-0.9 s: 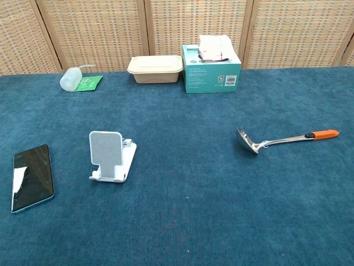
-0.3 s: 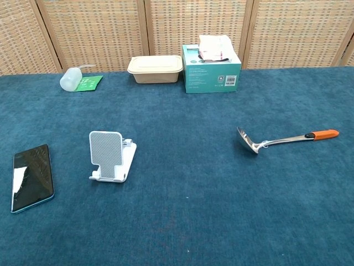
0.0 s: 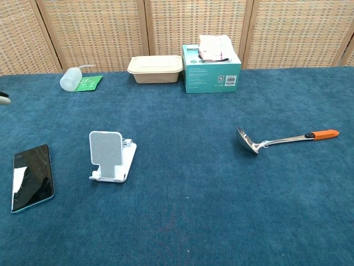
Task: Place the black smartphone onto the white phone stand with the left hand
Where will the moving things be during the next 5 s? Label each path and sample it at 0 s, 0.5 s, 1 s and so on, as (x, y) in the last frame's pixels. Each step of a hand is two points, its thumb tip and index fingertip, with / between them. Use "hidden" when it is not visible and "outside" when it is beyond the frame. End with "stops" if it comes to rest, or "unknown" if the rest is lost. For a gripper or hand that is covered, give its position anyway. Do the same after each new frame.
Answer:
black smartphone: (33, 178) (33, 178) (33, 178) (27, 180) (24, 177) (18, 131) (64, 98) (94, 99) (104, 116) (108, 124) (110, 135)
left robot hand: (0, 122)/(11, 101) (0, 161)/(54, 151) (0, 168)/(51, 160) (5, 164)/(49, 165) (7, 156)/(47, 164) (0, 120)/(43, 121) (48, 101)/(91, 88) (77, 107)/(120, 94) (86, 125)/(130, 115) (89, 133)/(134, 122) (88, 133)/(147, 118)

